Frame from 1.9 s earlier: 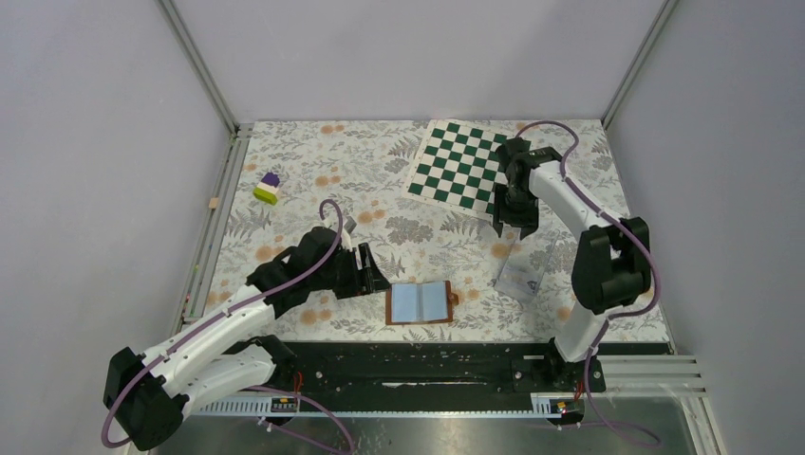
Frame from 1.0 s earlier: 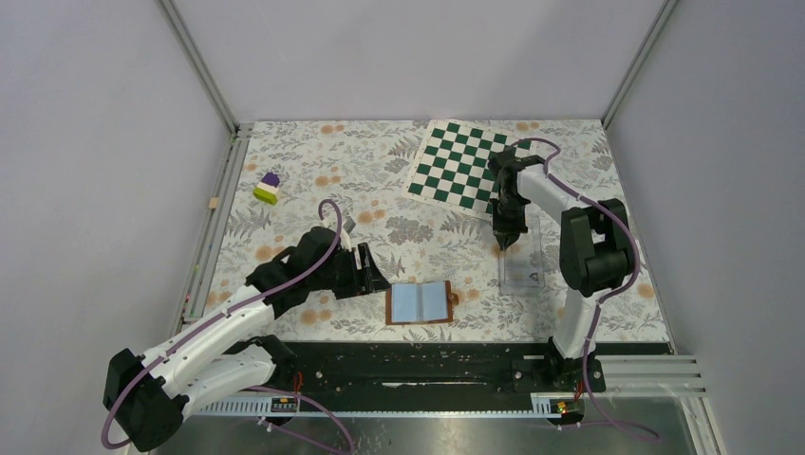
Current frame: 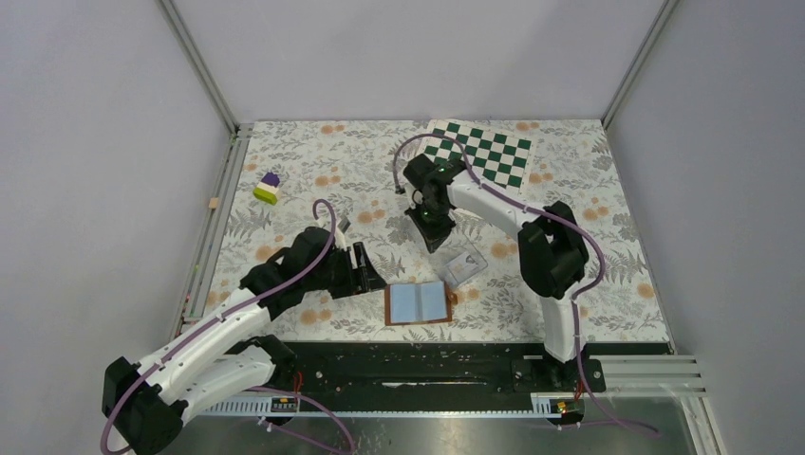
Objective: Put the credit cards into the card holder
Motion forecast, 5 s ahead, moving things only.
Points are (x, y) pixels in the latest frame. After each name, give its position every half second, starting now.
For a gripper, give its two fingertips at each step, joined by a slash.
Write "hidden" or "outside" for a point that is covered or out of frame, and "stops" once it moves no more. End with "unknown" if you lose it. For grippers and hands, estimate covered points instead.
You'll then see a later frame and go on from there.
clear plastic box: (448, 249) (443, 252) (438, 254) (432, 255) (415, 254) (408, 251) (407, 248) stops
silver credit card: (463, 265) (461, 267) (458, 269) (452, 270) (438, 258) (432, 249) (430, 246) stops
robot's left gripper: (366, 288)/(385, 284) (364, 288)/(383, 283) (364, 288)/(383, 283) (364, 292)/(382, 287) (364, 296)/(382, 291) (363, 300)/(382, 294) (367, 312)/(384, 305) (387, 308)/(405, 303) (388, 260)/(407, 254) (403, 243)/(417, 236) (408, 241)/(419, 236)
robot's right gripper: (431, 251)/(431, 251) (415, 261)/(431, 248) (452, 247)/(478, 243) (458, 272)/(476, 272) (451, 254)/(452, 254) (440, 233)/(442, 233) (449, 254)/(467, 255) (453, 264)/(471, 269) (442, 239)/(459, 244) (441, 237)/(450, 240) (440, 240)/(446, 243)

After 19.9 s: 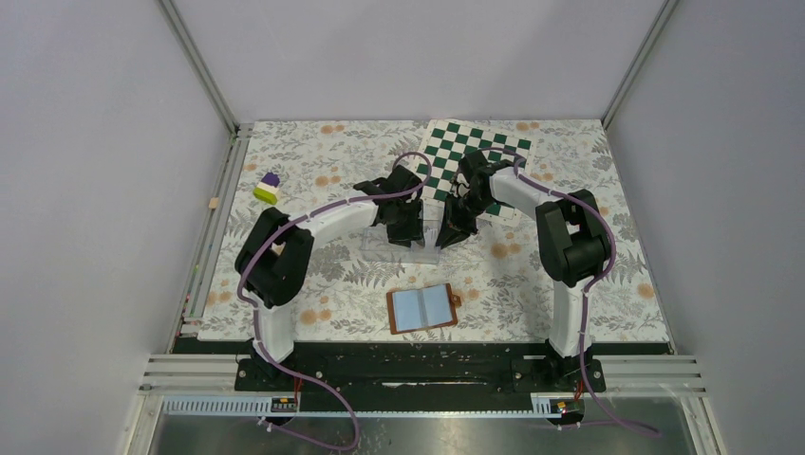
clear plastic box: (400, 240) (402, 240) (404, 240) (404, 240) (404, 240) (404, 240) (404, 240) (405, 240) (409, 238) (415, 236) (416, 237)
silver credit card: (426, 239) (426, 240) (426, 240) (426, 240) (426, 240) (426, 240) (426, 240) (428, 240) (432, 239) (439, 237) (444, 235)
robot's left gripper: (411, 244)/(423, 243) (403, 240)/(415, 237) (405, 236)/(416, 232) (405, 243)/(416, 239) (406, 245)/(416, 241) (414, 245)/(418, 243) (416, 245)/(418, 244) (422, 243)/(425, 242) (427, 242)/(429, 241) (435, 238)/(435, 238) (442, 239)/(444, 238)
robot's right gripper: (437, 245)/(440, 247) (446, 235)/(457, 238) (433, 231)/(433, 231) (439, 242)/(439, 242) (435, 243)/(435, 243) (434, 245)/(434, 245) (434, 245)/(434, 245) (435, 246)/(435, 246) (437, 247)/(437, 247) (434, 241)/(437, 241) (445, 224)/(452, 224)

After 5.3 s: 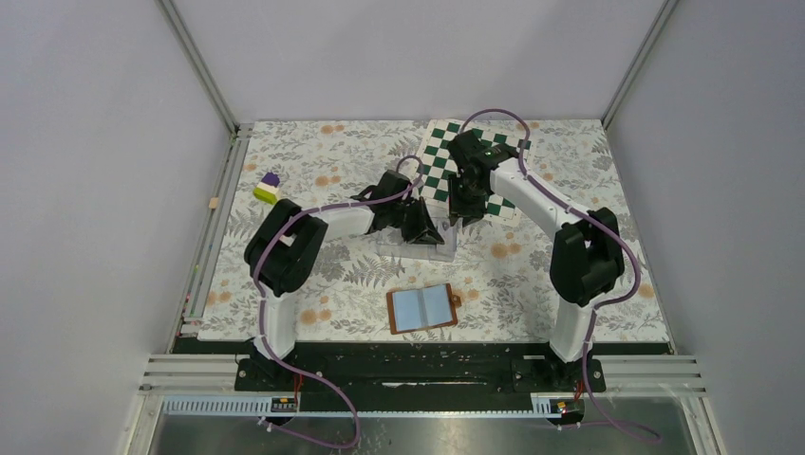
silver credit card: (445, 234) (412, 206) (402, 217) (404, 212) (403, 214) (418, 248) (443, 290) (434, 296) (429, 299) stops
robot's left gripper: (442, 241)/(443, 241) (409, 212)/(410, 212) (401, 222)/(401, 222) (401, 219)/(401, 219) (401, 218)/(401, 217) (386, 238)/(393, 230) (385, 298)/(392, 293) (386, 309)/(387, 309) stops
robot's right gripper: (453, 224)/(463, 224) (437, 206)/(456, 210) (409, 199)/(412, 205) (409, 203)/(410, 207) (406, 206)/(406, 206) (427, 242)/(427, 242) (446, 284)/(446, 284) (437, 288)/(437, 288) (433, 293)/(433, 293) (433, 295)/(433, 295) (432, 299)/(432, 299)

